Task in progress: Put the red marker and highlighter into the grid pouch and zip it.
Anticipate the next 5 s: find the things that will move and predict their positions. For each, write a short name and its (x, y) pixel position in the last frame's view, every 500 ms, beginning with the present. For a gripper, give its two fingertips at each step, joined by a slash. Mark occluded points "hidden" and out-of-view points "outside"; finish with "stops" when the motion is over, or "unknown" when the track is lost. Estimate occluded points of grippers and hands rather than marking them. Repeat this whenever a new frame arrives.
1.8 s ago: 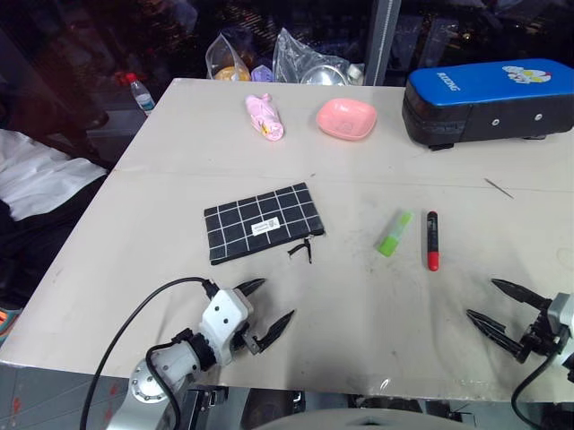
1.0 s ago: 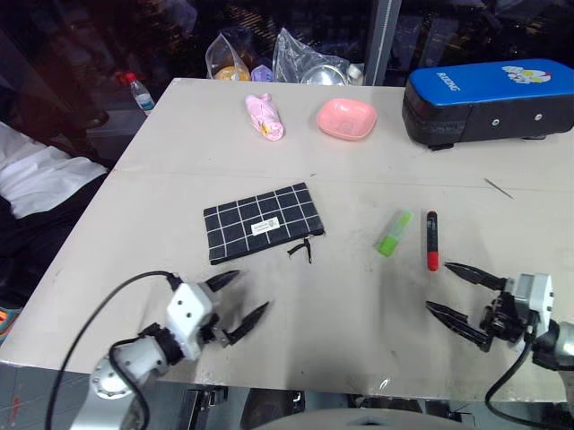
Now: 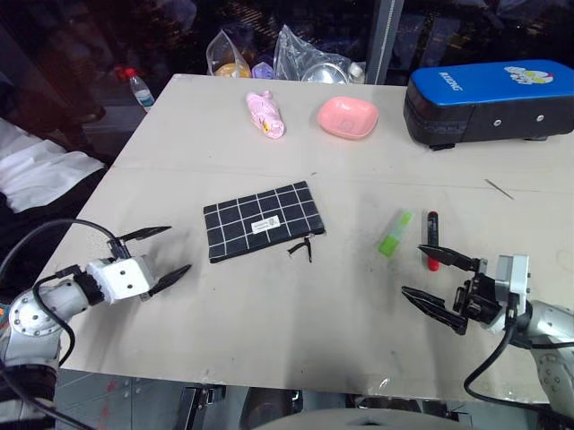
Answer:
left gripper: (172, 227)/(192, 264) (192, 219)/(202, 258) (196, 218)/(206, 255) (200, 216)/(209, 253) (206, 211)/(216, 247) (229, 206)/(237, 241) (235, 209)/(241, 245) (220, 216)/(230, 253) (196, 228)/(206, 265) (199, 228)/(205, 264) (215, 220)/(220, 258)
right gripper: (417, 246)/(401, 288) (418, 245)/(401, 286) (416, 243)/(399, 284) (415, 241)/(396, 281) (413, 238)/(394, 278) (413, 240)/(393, 280) (414, 244)/(394, 283) stops

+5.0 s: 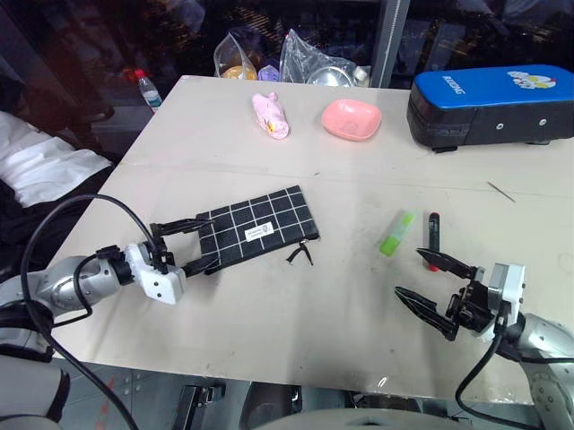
black grid pouch: (257, 228) (261, 227) (272, 221) (291, 211) (314, 199) (331, 188) (343, 180) (348, 177) (352, 174) (359, 177) (367, 184)
left gripper: (215, 220)/(220, 258) (206, 227)/(211, 264) (219, 221)/(224, 257) (245, 207)/(249, 242) (271, 195)/(274, 227) (293, 192)/(295, 213) (311, 195)/(311, 199) (318, 190)/(318, 193) (326, 183)/(326, 186) (330, 185)/(331, 188) (334, 190)/(337, 192)
right gripper: (415, 249)/(395, 288) (413, 246)/(392, 285) (413, 246)/(391, 286) (412, 245)/(390, 286) (410, 243)/(388, 284) (412, 240)/(388, 279) (416, 236)/(389, 272) (417, 238)/(391, 274) (418, 239)/(391, 274) (414, 215)/(383, 240) (411, 190)/(377, 203)

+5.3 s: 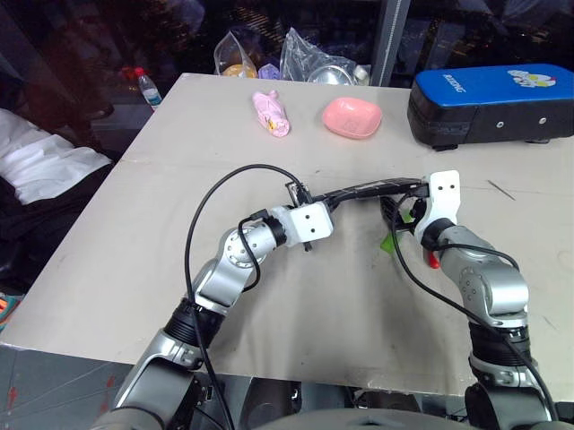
red and black marker: (435, 241) (435, 241) (435, 241) (435, 241) (435, 241) (435, 240) (442, 236) (461, 216) (418, 184) (387, 193) (361, 199)
left gripper: (338, 197)/(341, 200) (334, 199)/(337, 201) (336, 200)/(339, 203) (342, 207)/(344, 209) (346, 208)/(348, 211) (338, 196)/(341, 199) (328, 192)/(330, 194) (330, 192)/(333, 195) (334, 195)/(336, 197) (339, 195)/(342, 198) (340, 194)/(343, 197)
right gripper: (413, 187)/(381, 196) (413, 190)/(400, 195) (401, 192)/(396, 196) (376, 203)/(371, 208) (368, 213)/(358, 227) (406, 220)/(386, 239) (448, 239)/(429, 244) (464, 222)/(458, 227) (425, 178)/(424, 189) (391, 185)/(390, 195) (360, 183)/(351, 204)

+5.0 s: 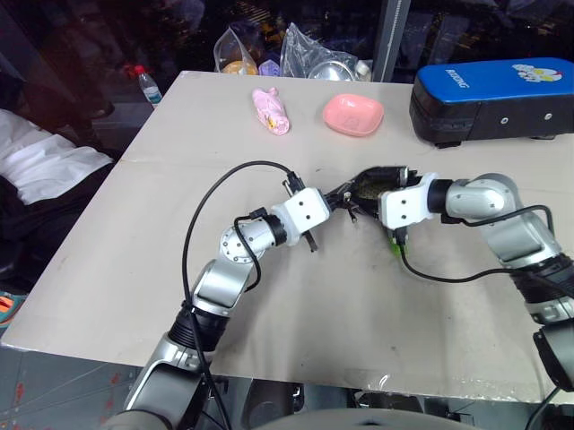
black grid pouch: (372, 189) (366, 180) (364, 179) (364, 179) (367, 178) (377, 185) (379, 190) (378, 200) (382, 202) (382, 204) (381, 206)
red and black marker: (361, 199) (353, 181) (352, 180) (352, 180) (352, 179) hidden hidden (381, 204) hidden hidden hidden
green highlighter: (394, 229) (394, 229) (398, 225) (427, 200) (413, 182) (381, 185) (377, 193) (379, 205) stops
left gripper: (340, 194)/(343, 197) (327, 186)/(330, 189) (326, 185)/(328, 187) (326, 185)/(328, 187) (329, 185)/(332, 187) (335, 190)/(338, 193) (335, 194)/(338, 197) (337, 196)/(340, 199) (338, 200)/(341, 202) (340, 203)/(342, 206) (338, 207)/(341, 210)
right gripper: (360, 183)/(351, 204) (421, 193)/(396, 230) (407, 228)/(378, 243) (440, 208)/(431, 217) (430, 176)/(423, 194) (395, 173)/(390, 193) (406, 130)/(389, 184) (380, 226)/(361, 261) (348, 198)/(333, 231) (344, 205)/(323, 226) (342, 209)/(331, 218)

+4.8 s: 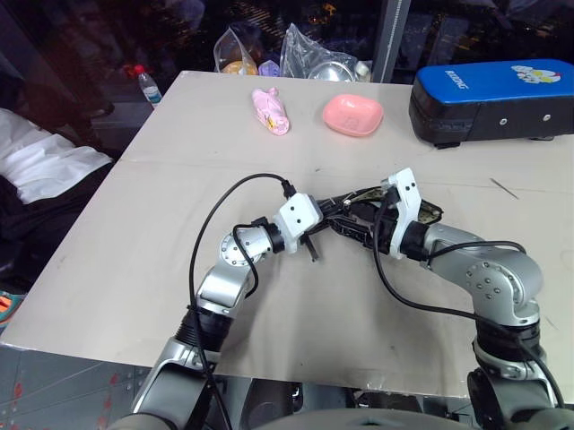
black grid pouch: (381, 206) (380, 207) (375, 204) (370, 197) (370, 195) (350, 186) (347, 184) (347, 183) (347, 183) (350, 186) (352, 191)
left gripper: (339, 207)/(342, 210) (337, 208)/(340, 211) (336, 208)/(338, 210) (334, 207)/(337, 210) (335, 208)/(338, 210) (324, 204)/(327, 206) (323, 202)/(325, 204) (324, 202)/(326, 204) (324, 202)/(327, 205) (324, 206)/(327, 209) (319, 209)/(322, 211)
right gripper: (343, 208)/(326, 220) (342, 210)/(337, 215) (361, 210)/(358, 214) (393, 206)/(390, 210) (410, 201)/(407, 205) (451, 199)/(434, 201) (408, 205)/(385, 212) (384, 196)/(364, 201) (380, 188)/(374, 192) (401, 191)/(396, 194) (404, 205)/(399, 208)

